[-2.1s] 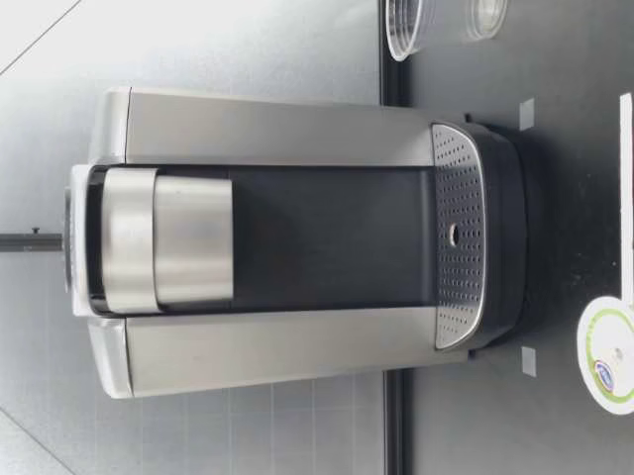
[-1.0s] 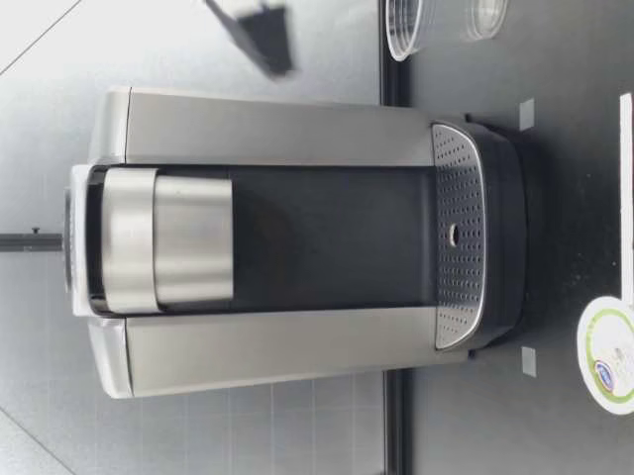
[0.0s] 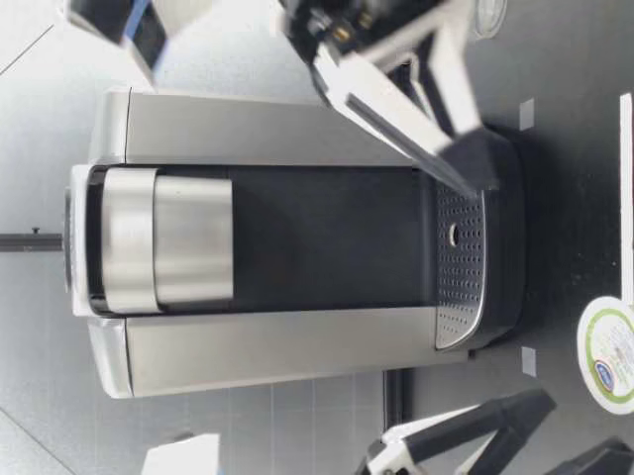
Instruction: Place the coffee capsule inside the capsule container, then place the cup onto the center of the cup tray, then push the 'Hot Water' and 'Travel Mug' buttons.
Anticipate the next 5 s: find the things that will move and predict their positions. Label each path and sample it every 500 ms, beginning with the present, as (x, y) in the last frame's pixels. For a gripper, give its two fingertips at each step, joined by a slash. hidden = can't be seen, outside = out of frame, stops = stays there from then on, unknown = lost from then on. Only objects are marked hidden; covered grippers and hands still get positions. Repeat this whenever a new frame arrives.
white coffee capsule: (626, 354) (626, 354) (626, 354) (626, 354) (626, 354) (589, 352) (552, 351) (523, 349) stops
silver coffee machine lid with handle: (111, 240) (111, 240) (111, 240) (111, 240) (111, 240) (111, 240) (111, 240) (111, 240) (111, 240) (89, 240) (65, 240)
left gripper: (549, 398)/(626, 446) (565, 372)/(632, 410) (586, 345)/(632, 396) (589, 342)/(632, 391) (588, 330)/(632, 377) (545, 330)/(597, 371) (501, 330)/(560, 364) (466, 330)/(530, 359) stops
right gripper: (474, 196)/(490, 188) (526, 244)/(543, 237) (565, 270)/(580, 262) (584, 295)/(599, 287) (597, 301)/(612, 293) (435, 261)/(443, 255) (273, 220)/(274, 218) (139, 191)/(134, 191) (116, 207)/(108, 208) (46, 194)/(38, 193) (0, 193)/(0, 193)

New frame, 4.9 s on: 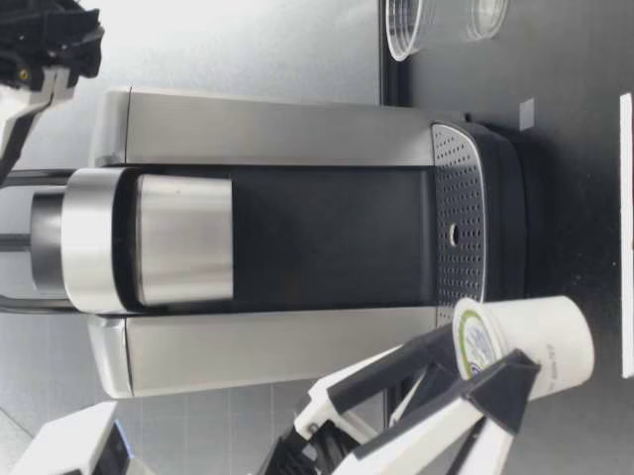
white coffee capsule: (522, 348) (522, 348) (517, 343) (373, 303) (131, 271) (29, 262) (42, 254) (63, 248) (93, 241) (108, 238) (108, 238)
silver coffee machine lid with handle: (69, 240) (50, 240) (32, 240) stops
left gripper: (466, 330)/(530, 358) (466, 330)/(530, 358) (459, 325)/(523, 352) (308, 291)/(361, 321) (78, 268)/(120, 285) (1, 259)/(38, 268) (7, 250)/(65, 255) (25, 240)/(90, 248) (33, 234)/(101, 240) (37, 239)/(105, 243) (70, 282)/(124, 283)
right gripper: (0, 192)/(0, 192) (2, 195)/(0, 195) (22, 186)/(4, 186) (4, 181)/(1, 181) outside outside outside outside outside outside outside

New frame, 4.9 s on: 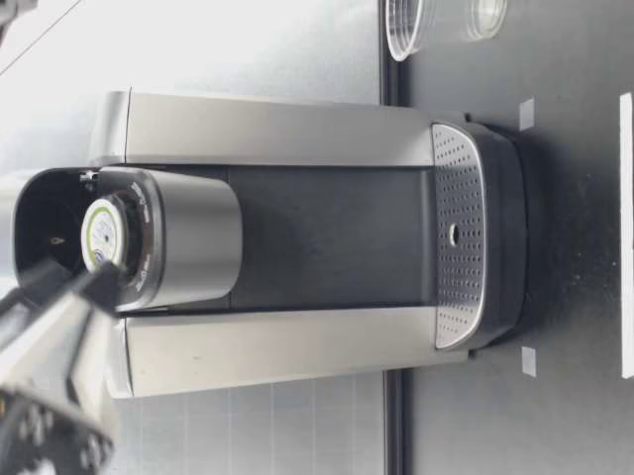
white coffee capsule: (108, 238) (108, 238) (114, 239) (139, 239) hidden hidden hidden hidden hidden hidden hidden
silver coffee machine lid with handle: (27, 240) (27, 240) (33, 240) (53, 240) (79, 240) (99, 240) (109, 240) stops
left gripper: (55, 267)/(114, 267) (128, 341)/(165, 346) (150, 373)/(178, 381) (151, 374)/(179, 381) (152, 374)/(180, 381) (156, 373)/(184, 380) (165, 372)/(193, 379) (199, 375)/(228, 384) (218, 374)/(249, 383) (229, 373)/(262, 382) (233, 374)/(266, 383)
right gripper: outside (54, 178)/(40, 180) (31, 186)/(16, 188) (13, 191)/(4, 193) (21, 201)/(12, 201) (37, 184)/(25, 185) (17, 161)/(8, 160) outside outside outside outside

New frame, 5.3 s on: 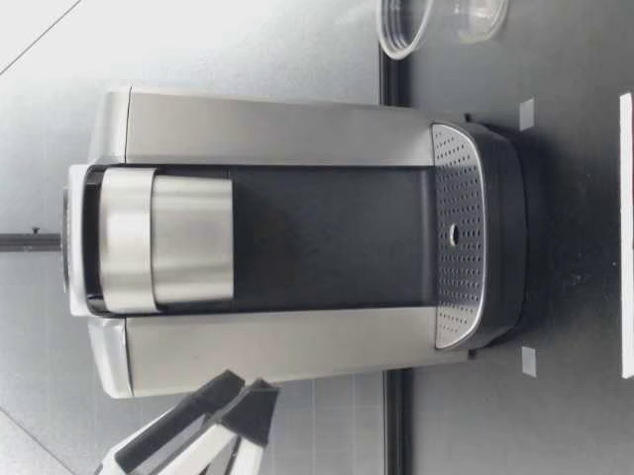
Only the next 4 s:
clear plastic cup: (440, 12) (409, 82) (378, 151) (387, 177) (396, 203) (404, 229) stops
left gripper: (236, 375)/(269, 384) (236, 375)/(270, 384) (237, 375)/(270, 384) (241, 378)/(276, 387) (246, 380)/(281, 390) (251, 383)/(286, 393) (262, 390)/(295, 399) (270, 395)/(294, 400) (232, 378)/(242, 384)
right gripper: outside outside (348, 84)/(340, 91) (355, 113)/(346, 120) (362, 142)/(353, 149) (369, 171)/(360, 178) (353, 142)/(334, 157) (340, 69)/(328, 80) (263, 75)/(257, 77)

